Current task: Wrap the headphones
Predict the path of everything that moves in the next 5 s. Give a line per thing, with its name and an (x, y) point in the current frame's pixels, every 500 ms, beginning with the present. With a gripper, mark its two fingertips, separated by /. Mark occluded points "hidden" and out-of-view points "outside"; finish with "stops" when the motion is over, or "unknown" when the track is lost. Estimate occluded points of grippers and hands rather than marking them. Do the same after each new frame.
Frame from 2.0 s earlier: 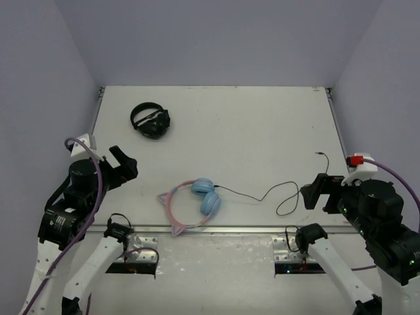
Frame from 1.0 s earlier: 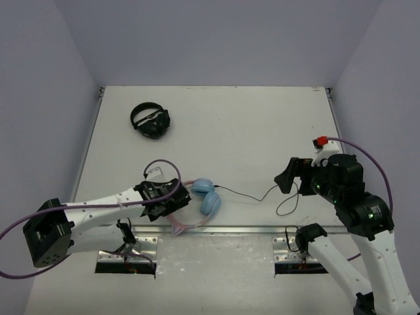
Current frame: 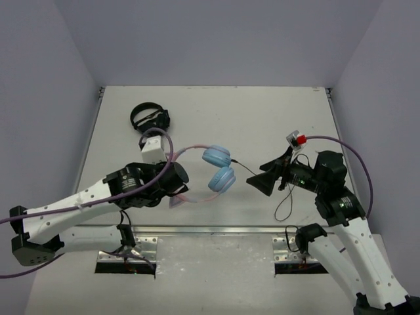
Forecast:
pink and blue cat-ear headphones: (206, 173) (192, 152) (198, 134) (195, 123) (201, 127) (206, 135) (216, 183) (229, 217) (229, 207) (227, 189) (213, 140)
black headphone cable: (281, 185) (254, 177) (253, 181) (259, 175) (247, 172) (255, 181) (263, 178) (259, 193) (253, 191) (250, 183) (229, 166)
robot's left gripper: (169, 178)/(171, 178) (151, 150)/(152, 150) (159, 135)/(160, 134) (152, 126)/(153, 126) (157, 129)/(159, 128) (164, 128)/(166, 128) (188, 165)/(190, 166) (211, 185)/(212, 187) (213, 182)/(213, 184) (199, 163)/(200, 164) (177, 123)/(179, 124)
robot's right gripper: (248, 179)/(259, 167) (243, 171)/(251, 159) (236, 163)/(241, 154) (253, 154)/(272, 149) (243, 182)/(254, 164) (242, 167)/(242, 166) (264, 148)/(266, 146) (248, 165)/(248, 164) (239, 170)/(239, 169) (231, 163)/(232, 161) (206, 159)/(207, 156)

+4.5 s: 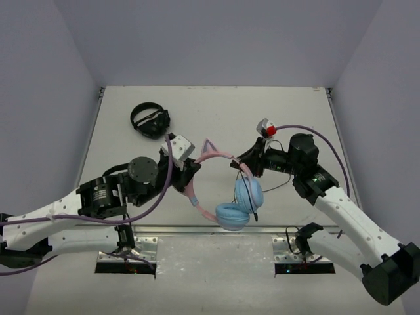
pink and blue cat-ear headphones: (228, 192) (214, 143) (200, 95) (192, 78) (211, 99) (205, 108) (218, 148) (229, 165) (231, 166) (226, 161) (222, 133)
black headphone cable: (251, 184) (231, 167) (210, 150) (202, 139) (211, 160) (206, 147) (223, 164) (238, 161) (243, 157) (236, 153) (224, 129)
robot's left gripper: (199, 163)/(200, 164) (177, 123)/(179, 124) (144, 91)/(147, 90) (140, 84)/(143, 83) (170, 100)/(172, 99) (165, 109)/(167, 108) (194, 131)/(195, 131) (208, 141)/(209, 142) (210, 138)/(211, 139) (202, 130)/(204, 131) (190, 103)/(192, 104)
robot's right gripper: (231, 163)/(232, 161) (206, 159)/(207, 156) (198, 191)/(198, 191) (200, 206)/(200, 206) (207, 199)/(207, 199) (210, 183)/(210, 182) (218, 165)/(218, 164) (254, 135)/(254, 134) (263, 130)/(263, 129) (248, 132)/(250, 131) (223, 138)/(226, 135)

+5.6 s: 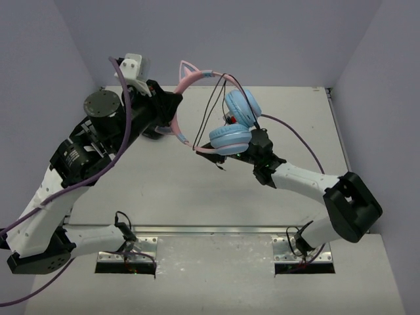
pink and blue cat-ear headphones: (219, 116) (206, 93) (203, 75) (200, 90) (205, 116) (216, 138) (227, 159) (228, 163) (226, 163) (223, 158) (200, 156)
black headphone cable: (219, 113) (206, 93) (199, 89) (194, 103) (199, 122) (213, 138) (226, 153) (227, 156) (226, 156) (223, 152) (199, 150)
robot's left gripper: (178, 94)/(180, 95) (158, 82)/(161, 82) (156, 77)/(158, 77) (156, 88)/(158, 88) (176, 129)/(178, 129) (199, 137)/(200, 138) (207, 139)/(209, 140) (208, 136)/(209, 137) (210, 134)/(211, 136) (210, 131)/(211, 132) (197, 131)/(198, 132)
robot's right gripper: (197, 151)/(198, 149) (189, 165)/(189, 165) (184, 191)/(185, 191) (183, 193)/(184, 193) (202, 167)/(203, 166) (232, 134)/(232, 134) (251, 133)/(252, 132) (253, 142)/(255, 141) (247, 151)/(255, 148) (252, 161)/(268, 161) (266, 170)/(286, 176)

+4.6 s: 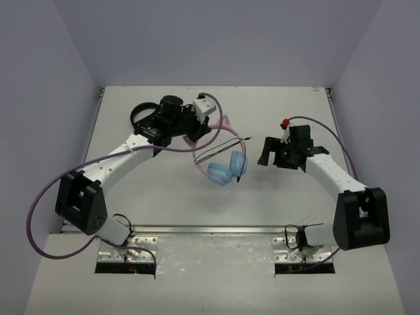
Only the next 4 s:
pink and blue cat-ear headphones: (222, 156) (192, 155) (165, 158) (145, 162) (136, 162) stops
black headphone cable: (222, 150) (190, 149) (163, 152) (144, 157) (134, 156) stops
robot's left gripper: (209, 129)/(210, 130) (184, 128)/(185, 129) (147, 152)/(148, 152) (126, 149)/(128, 150) (117, 152)/(118, 153) (107, 147)/(126, 147) (92, 117)/(116, 108) (91, 151)/(120, 148) (98, 157)/(128, 157)
robot's right gripper: (259, 162)/(279, 165) (265, 173)/(284, 179) (258, 175)/(275, 180) (255, 175)/(270, 177) (252, 175)/(267, 175) (253, 175)/(268, 176) (258, 161)/(277, 161) (296, 173)/(325, 169) (305, 180)/(336, 178)

